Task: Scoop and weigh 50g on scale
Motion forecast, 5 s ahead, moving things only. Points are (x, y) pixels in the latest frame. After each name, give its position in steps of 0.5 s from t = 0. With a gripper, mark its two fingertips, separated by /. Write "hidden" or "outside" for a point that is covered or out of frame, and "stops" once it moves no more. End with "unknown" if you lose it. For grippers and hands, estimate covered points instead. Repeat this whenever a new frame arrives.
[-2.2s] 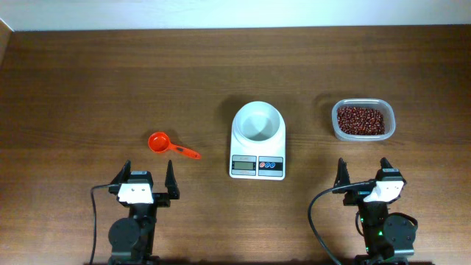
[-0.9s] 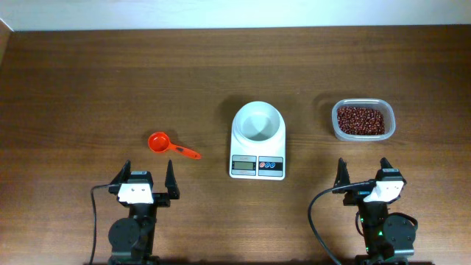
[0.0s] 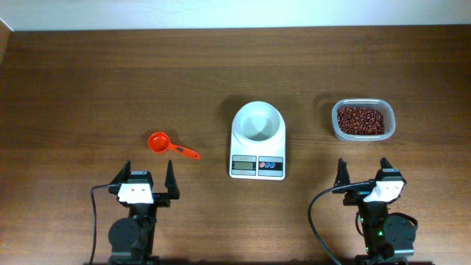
robot's left gripper: (130, 161)/(169, 161) (130, 161)/(169, 161) (128, 158)/(168, 158) (134, 155)/(174, 160) (140, 145)/(179, 147) (158, 144)/(193, 148) (138, 167)/(160, 149) (136, 161)/(156, 129) (139, 162)/(157, 132) (148, 162)/(160, 141) (158, 149)/(158, 149)

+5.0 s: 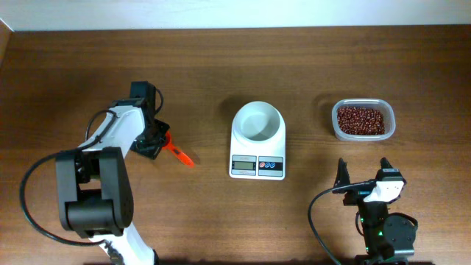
orange measuring scoop: (169, 145) (167, 144) (160, 138) (165, 141) (170, 144) (172, 148) (174, 150) (181, 156) (201, 163) (222, 169) (229, 171)
robot's left gripper: (158, 149)/(158, 149) (155, 145)/(155, 145) (146, 139)/(146, 139) (156, 145)/(156, 145) (158, 154)/(158, 154) (156, 153)/(156, 153) (158, 156)/(158, 156) (164, 159)/(164, 159) (189, 174)/(189, 174) (207, 176)/(207, 176) (211, 178)/(211, 178)
robot's right gripper: (342, 159)/(381, 159) (342, 159)/(381, 159) (342, 159)/(381, 159) (342, 159)/(381, 159) (342, 159)/(381, 159) (342, 159)/(381, 159) (333, 159)/(337, 165) (305, 158)/(311, 154) (242, 177)/(246, 175) (230, 173)/(233, 174) (231, 172)/(233, 174)

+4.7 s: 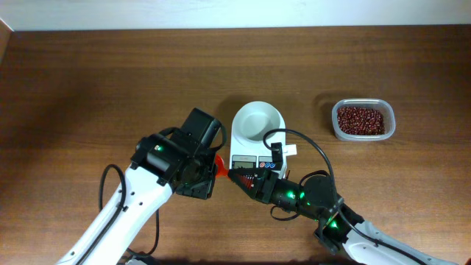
orange measuring scoop: (229, 172) (229, 171) (232, 174) (240, 167) (277, 140) (304, 128) (327, 107) (357, 112) (372, 138) (374, 144) (369, 148)
robot's left gripper: (211, 178)/(211, 178) (211, 178)/(211, 178) (208, 193)/(213, 164) (198, 192)/(208, 152) (179, 177)/(196, 140) (179, 177)/(196, 140) (179, 177)/(196, 140) (179, 177)/(196, 140) (179, 177)/(196, 140) (190, 156)/(224, 139) (230, 150)/(230, 150)
robot's right gripper: (230, 172)/(233, 174) (231, 173)/(233, 174) (232, 176)/(232, 176) (247, 175)/(247, 175) (283, 144)/(283, 144) (319, 130)/(319, 130) (326, 117)/(327, 117) (372, 105)/(372, 105) (375, 148)/(375, 148) (377, 145)/(377, 146) (372, 151)/(372, 152)

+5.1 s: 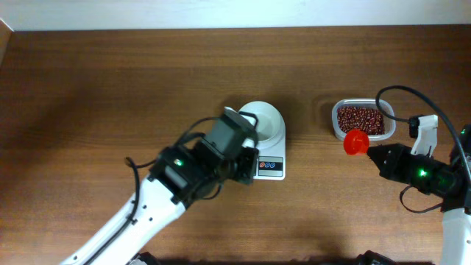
orange measuring scoop: (367, 149) (368, 146) (365, 139) (364, 132) (368, 128) stops
robot's left gripper: (248, 156)/(248, 156) (267, 170)/(267, 170) (272, 165)/(272, 165) (269, 169)/(269, 169) (264, 170)/(264, 170) (265, 163)/(265, 163) (264, 163)/(264, 163) (264, 164)/(264, 164) (259, 162)/(259, 162) (264, 164)/(264, 164) (264, 164)/(264, 164)
robot's right gripper: (369, 150)/(370, 151) (369, 149)/(369, 149) (373, 139)/(374, 139) (368, 134)/(368, 134) stops

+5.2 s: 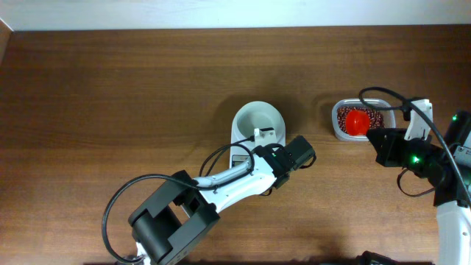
orange measuring scoop: (367, 130) (367, 130) (366, 132) (366, 132) (366, 133) (364, 134) (362, 134) stops
robot's left gripper: (264, 164)/(264, 164) (264, 163)/(264, 163) (258, 168)/(258, 168) (196, 140)/(239, 149) (193, 158)/(217, 198) (201, 153)/(221, 187) (199, 150)/(219, 185) (199, 150)/(219, 184) (200, 148)/(220, 182) (201, 144)/(221, 178) (202, 140)/(221, 176)
robot's right gripper: (369, 132)/(369, 132) (369, 132)/(369, 132) (368, 134)/(368, 134) (368, 134)/(368, 134) (367, 136)/(368, 136) (367, 136)/(367, 136) (363, 136)/(363, 137) stops

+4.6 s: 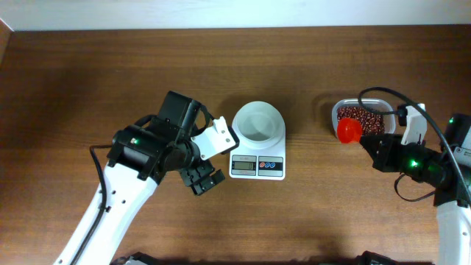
orange measuring scoop: (360, 138) (360, 138) (360, 138) (360, 138) (359, 140) (358, 141) (362, 136) (372, 121) (372, 123) (374, 121) (369, 122)
robot's left gripper: (201, 143)/(220, 178) (197, 139)/(216, 174) (185, 139)/(203, 177) stops
robot's right gripper: (362, 139)/(362, 139) (362, 140)/(362, 140) (362, 140)/(362, 140) (362, 140)/(362, 140) (361, 141)/(361, 141) (361, 142)/(361, 142) (361, 141)/(362, 141) (392, 117)/(393, 117) (374, 120)/(374, 120) (376, 125)/(377, 125) (368, 128)/(369, 128)

